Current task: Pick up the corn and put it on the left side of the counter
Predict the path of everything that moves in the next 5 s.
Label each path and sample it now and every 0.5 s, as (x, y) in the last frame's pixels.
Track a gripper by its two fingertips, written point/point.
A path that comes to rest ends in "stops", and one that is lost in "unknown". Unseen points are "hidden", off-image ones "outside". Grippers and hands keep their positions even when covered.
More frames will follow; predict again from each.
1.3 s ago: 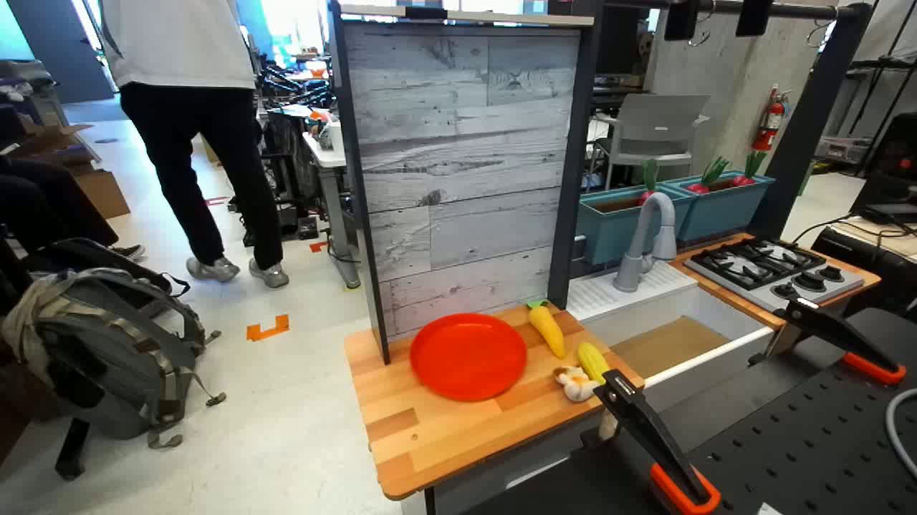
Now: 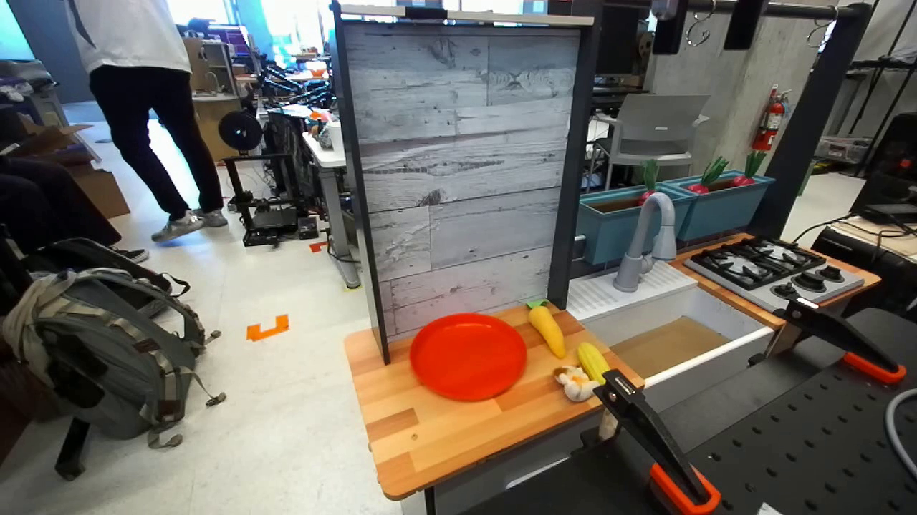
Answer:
yellow toy corn: (596, 365) (596, 365) (596, 365) (596, 365) (596, 365) (596, 365) (594, 360) (590, 347) (586, 334) (553, 312) (506, 326)
gripper: (735, 49)/(668, 54) (685, 153)/(625, 161) (683, 260)/(631, 266) (687, 325)/(636, 327) (651, 324)/(602, 323) (629, 349)/(580, 349) (616, 364)/(568, 365) (597, 359)/(576, 360) (591, 333)/(580, 333) (563, 303)/(552, 303) (509, 308)/(498, 309)

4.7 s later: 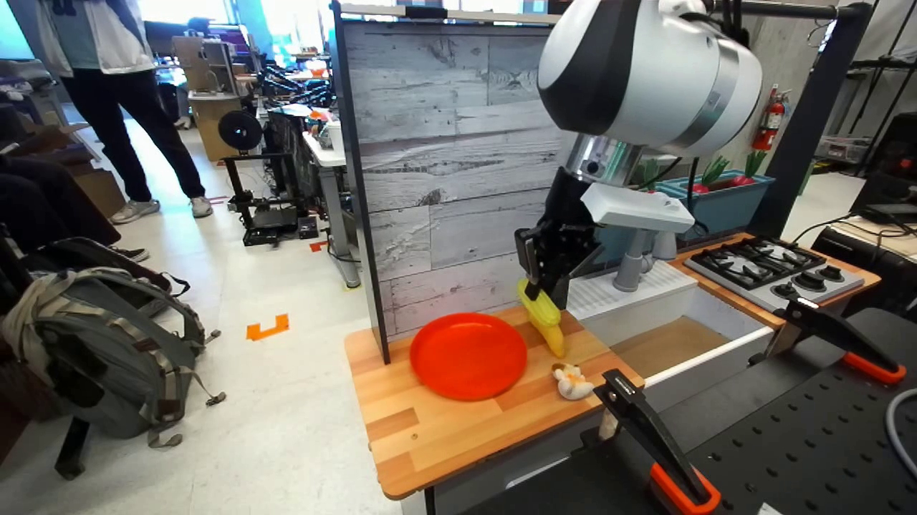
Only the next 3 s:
yellow toy corn: (539, 303) (490, 337) (460, 383) (445, 409) (439, 418) stops
gripper: (544, 297)/(533, 297) (494, 325)/(483, 327) (463, 375)/(451, 379) (448, 400)/(437, 405) (443, 407)/(428, 413) (455, 394)/(413, 412) (451, 369)/(400, 389)

